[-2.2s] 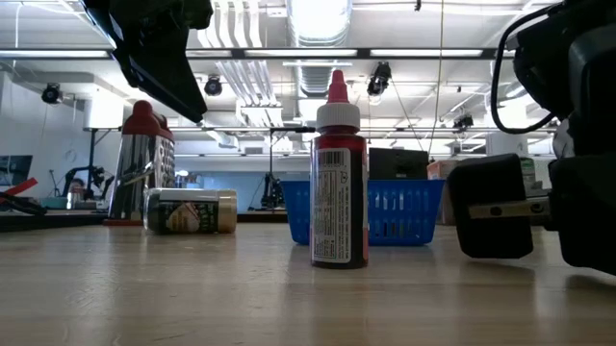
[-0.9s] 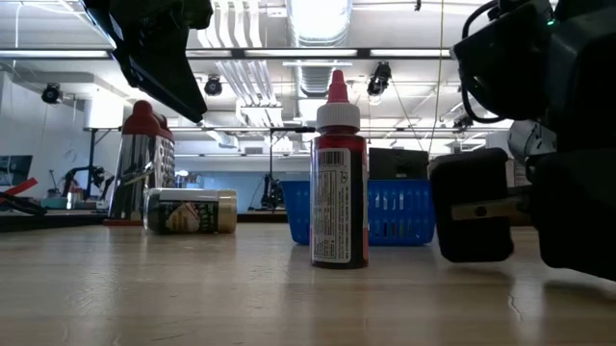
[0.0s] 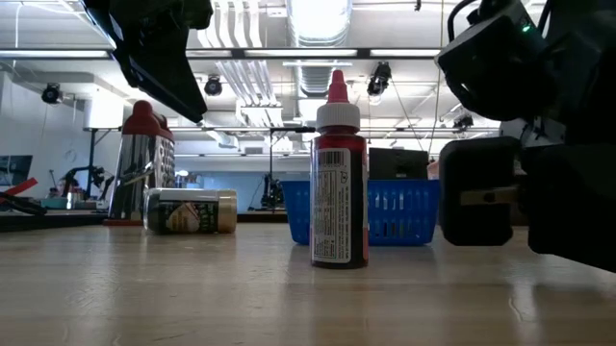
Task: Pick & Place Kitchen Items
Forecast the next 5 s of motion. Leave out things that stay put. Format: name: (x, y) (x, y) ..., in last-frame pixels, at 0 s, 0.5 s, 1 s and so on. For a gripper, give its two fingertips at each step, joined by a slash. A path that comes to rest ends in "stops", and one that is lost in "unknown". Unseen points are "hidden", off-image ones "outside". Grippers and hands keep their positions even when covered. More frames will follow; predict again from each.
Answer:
small grey and black utensil: hidden hidden hidden hidden hidden hidden hidden hidden (493, 100) (422, 123) (375, 148)
robot's right gripper: outside outside outside outside outside outside outside outside (511, 107)/(498, 108) (397, 79)/(391, 80) (388, 150)/(383, 150)

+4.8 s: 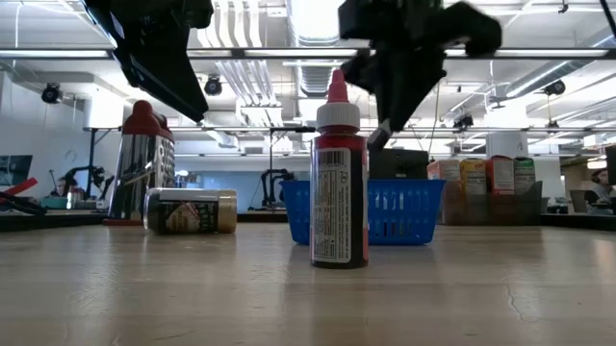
small grey and black utensil: (379, 136) (369, 164) hidden hidden hidden hidden hidden hidden hidden hidden hidden
robot's right gripper: (394, 131)/(389, 131) (379, 162)/(375, 162) (368, 168)/(363, 167) (363, 162)/(357, 160) (364, 169)/(358, 168) (365, 193)/(360, 192) (366, 199)/(360, 198) (371, 206)/(358, 204) (368, 196)/(346, 190) (386, 146)/(378, 144) (397, 83)/(397, 83)

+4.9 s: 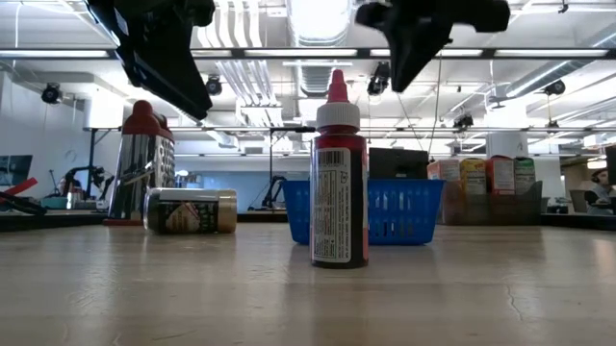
robot's right gripper: (399, 94)/(399, 94) (408, 57)/(408, 57) (403, 80)/(403, 81) (381, 117)/(382, 122) (360, 154)/(362, 157) (344, 150)/(341, 156) (339, 166)/(340, 171) (344, 174)/(344, 179) (344, 175)/(344, 178) (343, 174)/(344, 177) (336, 135)/(335, 139)

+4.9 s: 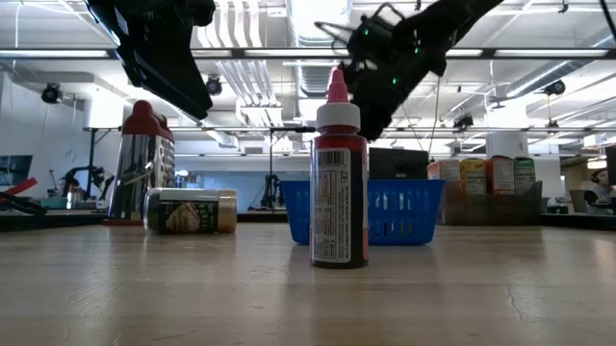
long grey utensil: hidden (338, 63) (337, 71) (331, 95) (323, 123) (318, 149) (323, 168) (323, 179) (322, 182) (322, 188) (323, 195)
robot's right gripper: (334, 152)/(335, 155) (346, 37)/(341, 46) (353, 15)/(341, 27) (338, 68)/(327, 76) (328, 92)/(318, 98) (327, 118)/(318, 121) (326, 132)/(318, 136) (328, 145)/(319, 148) (328, 145)/(320, 148) (324, 154)/(316, 156) (328, 152)/(313, 157)

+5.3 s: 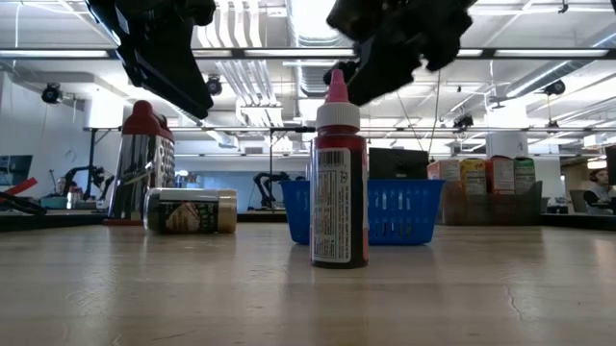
robot's left gripper: (204, 113)/(210, 104) (204, 113)/(210, 104) (205, 112)/(210, 104) (205, 112)/(210, 104) (209, 110)/(214, 102) (223, 100)/(230, 89) (219, 111)/(228, 99) (215, 115)/(220, 107) (200, 135)/(207, 121) (210, 162)/(213, 159) (225, 191)/(224, 200)
robot's right gripper: (335, 112)/(321, 120) (399, 91)/(394, 95) (459, 84)/(459, 85) (485, 84)/(482, 86) (486, 84)/(480, 87) (487, 82)/(479, 88) (489, 81)/(477, 89) (491, 80)/(476, 90) (492, 79)/(475, 90) stops

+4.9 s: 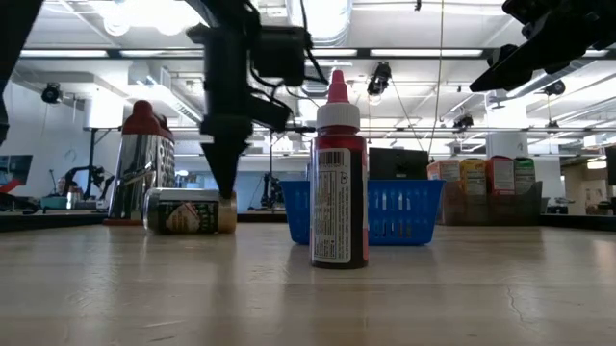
spice jar with gold lid: (191, 210) (190, 211) (192, 210) (221, 191) (226, 152) (223, 173) (227, 188) (229, 192) (227, 192) (220, 192) (215, 192)
robot's left gripper: (223, 184)/(221, 193) (218, 207)/(216, 215) (213, 227)/(212, 232) (244, 191)/(253, 194) (240, 135)/(252, 123) (234, 155)/(246, 148) (242, 180)/(258, 177) (239, 193)/(254, 188) (241, 184)/(252, 176) (233, 159)/(243, 149) (224, 141)/(233, 136)

